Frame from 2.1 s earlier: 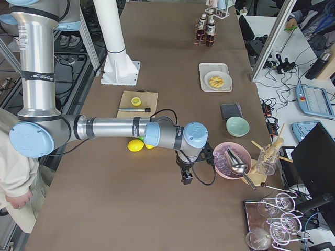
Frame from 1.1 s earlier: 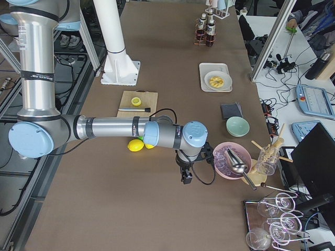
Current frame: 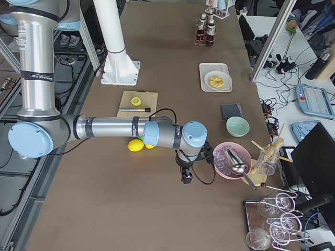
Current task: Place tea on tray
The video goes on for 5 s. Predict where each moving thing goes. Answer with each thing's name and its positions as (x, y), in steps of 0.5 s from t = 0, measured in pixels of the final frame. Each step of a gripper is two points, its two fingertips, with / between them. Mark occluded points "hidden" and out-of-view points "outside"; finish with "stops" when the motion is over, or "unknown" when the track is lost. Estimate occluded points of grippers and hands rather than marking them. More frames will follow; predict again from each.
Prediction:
robot's left gripper: outside outside outside outside outside outside (189, 1)/(188, 4) (192, 8)/(192, 11) (196, 15)/(195, 19) (198, 15)/(196, 20) (203, 15)/(201, 20)
robot's right gripper: (178, 162)/(183, 180) (177, 161)/(182, 179) (176, 160)/(181, 178) (177, 160)/(182, 178) (177, 160)/(183, 178) (178, 159)/(184, 177) (180, 158)/(185, 176) stops

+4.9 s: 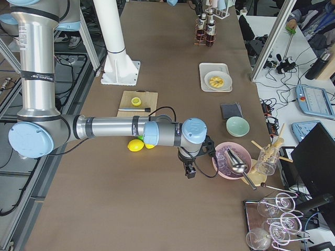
dark tea bottle with white cap: (201, 28) (201, 26) (201, 24) (202, 21) (201, 10) (195, 7) (187, 17) (181, 31) (178, 45) (175, 59) (174, 61)
robot's left gripper: (202, 15)/(200, 20) (204, 15)/(203, 20) (205, 17)/(204, 19) (205, 12)/(204, 14) outside/(204, 1) outside (192, 1)/(192, 3) (184, 20)/(185, 22) (183, 37)/(183, 40) (178, 47)/(179, 49) (176, 49)/(177, 51)

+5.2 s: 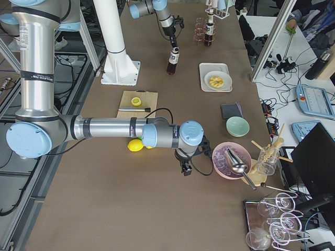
robot's left gripper: (176, 49)/(176, 52) (176, 50)/(176, 52) (176, 49)/(176, 53) (180, 40)/(180, 45) (190, 23)/(189, 28) (195, 11)/(194, 16) (196, 6)/(195, 11) stops
robot's right gripper: (177, 154)/(183, 171) (177, 154)/(183, 171) (179, 146)/(186, 163) (189, 116)/(195, 132) (190, 76)/(192, 90) (181, 58)/(181, 69) (173, 48)/(172, 58) (169, 47)/(169, 56) (170, 48)/(169, 56) stops

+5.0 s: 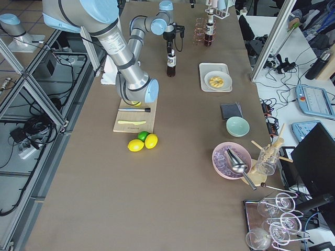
dark tea bottle with white cap: (172, 64) (172, 64) (179, 60) (190, 58) (204, 58) (215, 58) stops
robot's left gripper: (194, 6)/(192, 10) (194, 6)/(193, 10) (194, 5)/(192, 9) (190, 1)/(189, 5) outside/(184, 3) outside/(183, 2) outside/(182, 2) outside outside/(173, 1) stops
robot's right gripper: (171, 50)/(170, 57) (172, 52)/(171, 56) (176, 49)/(176, 52) (197, 44)/(197, 47) (214, 45)/(214, 48) (215, 47)/(215, 50) (215, 40)/(216, 48) (208, 56)/(210, 66) (197, 97)/(201, 109) (182, 142)/(188, 158) (168, 164)/(174, 182)

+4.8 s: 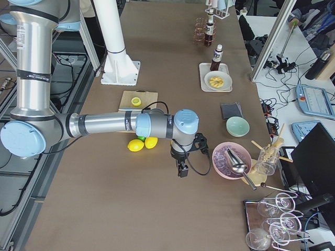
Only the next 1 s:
robot's right gripper: (174, 157)/(180, 175) (167, 165)/(172, 184) (168, 166)/(173, 184)

